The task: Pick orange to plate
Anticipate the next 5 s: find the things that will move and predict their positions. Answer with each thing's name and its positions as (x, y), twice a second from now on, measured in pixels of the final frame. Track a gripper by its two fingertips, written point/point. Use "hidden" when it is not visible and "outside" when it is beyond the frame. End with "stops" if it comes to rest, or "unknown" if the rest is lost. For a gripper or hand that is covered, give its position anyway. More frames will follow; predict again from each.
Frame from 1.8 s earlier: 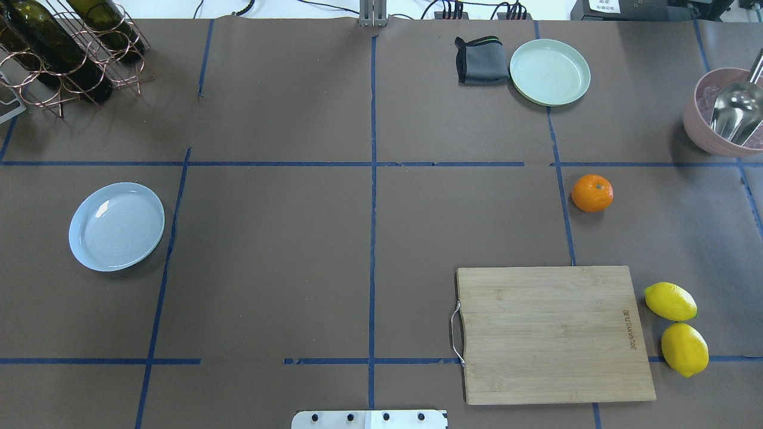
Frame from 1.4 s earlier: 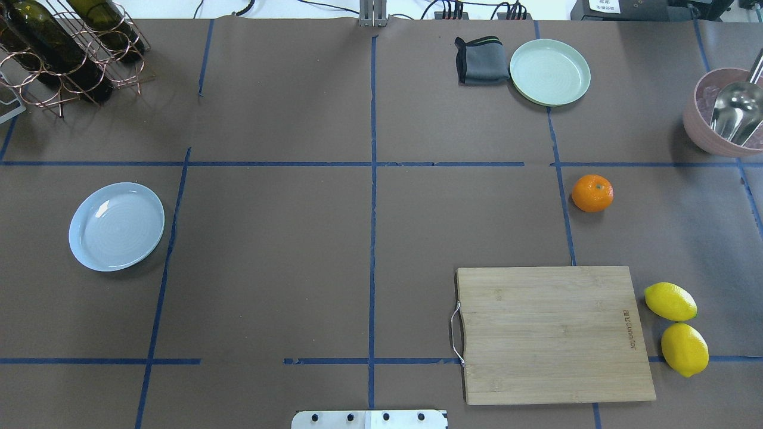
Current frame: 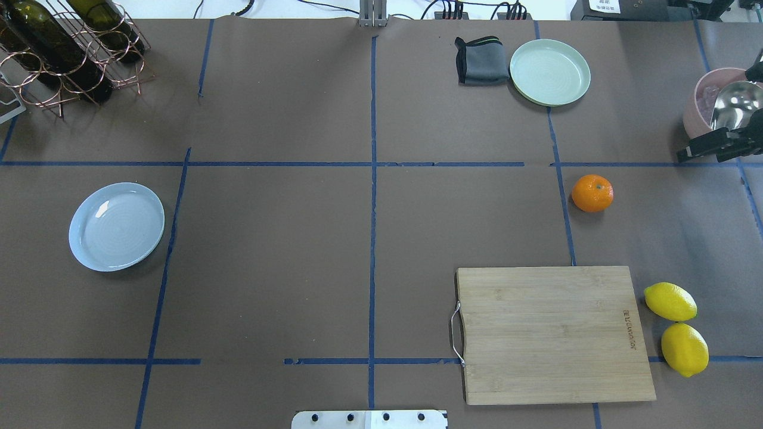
light blue plate: (117, 226) (117, 226) (117, 226) (117, 226) (117, 226) (116, 226) (137, 233) (215, 196) (349, 220) (380, 226) (386, 231)
robot's left gripper: outside outside (5, 180)/(46, 184) (26, 204)/(63, 209) (48, 219)/(80, 226) (65, 228)/(85, 232) (87, 233)/(89, 233) (178, 200)/(179, 200) (311, 225)/(312, 225) (337, 232)/(338, 232) (335, 232)/(352, 229)
robot's right gripper: (679, 158)/(715, 157) (669, 160)/(705, 161) (669, 161)/(706, 161) (683, 147)/(719, 148) (691, 143)/(726, 145) (693, 146)/(729, 148) (695, 149)/(731, 151) (697, 150)/(732, 152) stops

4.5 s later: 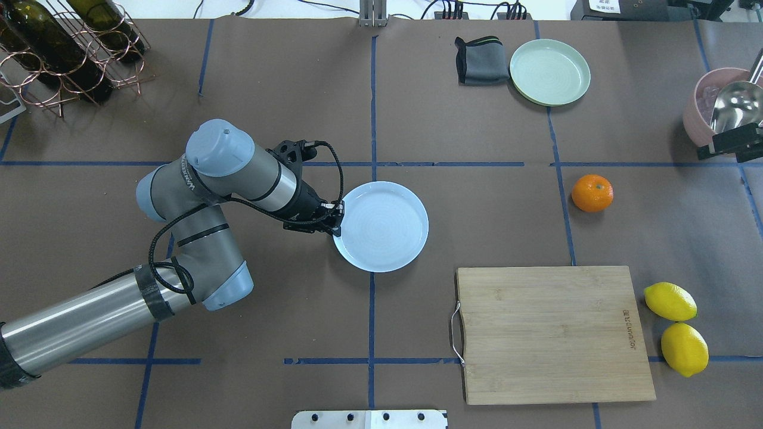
robot's left gripper: (337, 233)/(338, 232) (335, 232)/(352, 229) (302, 222)/(340, 212) (280, 216)/(318, 203) stops
robot's right gripper: (699, 155)/(735, 157) (699, 155)/(735, 157) (668, 164)/(705, 166) (598, 175)/(638, 179) (568, 181)/(608, 183) (565, 184)/(606, 184) (572, 182)/(614, 182) (574, 186)/(616, 186) (572, 189)/(613, 188) (569, 192)/(608, 191) (566, 190)/(600, 190)

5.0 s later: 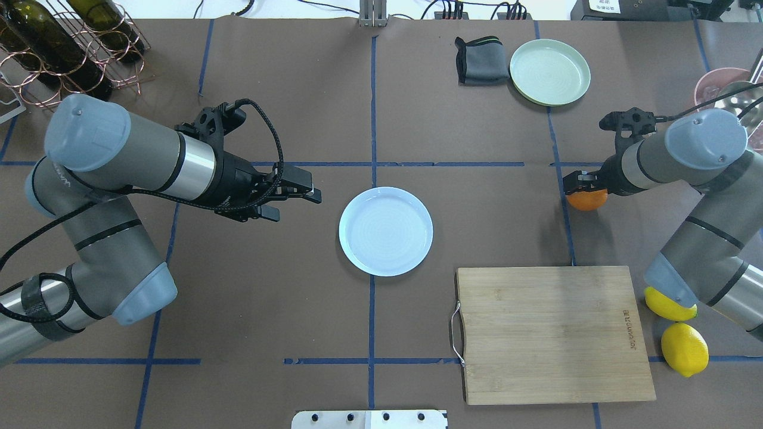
orange: (587, 192) (558, 183) (448, 197) (406, 211) (391, 220) (385, 224) stops
robot's left gripper: (280, 215)/(319, 198) (252, 212)/(290, 195) (135, 180)/(162, 159) (114, 179)/(136, 159) (118, 176)/(141, 156) (118, 176)/(141, 156) (117, 175)/(140, 155) (122, 165)/(147, 147) (105, 154)/(137, 148) outside/(31, 127) outside
robot's right gripper: (567, 190)/(601, 190) (538, 178)/(573, 180) (427, 187)/(463, 198) (383, 205)/(419, 216) (375, 216)/(409, 226) (370, 218)/(406, 228) (380, 213)/(424, 224) (452, 191)/(500, 200) (564, 160)/(614, 161) (677, 136)/(727, 125) (753, 122)/outside

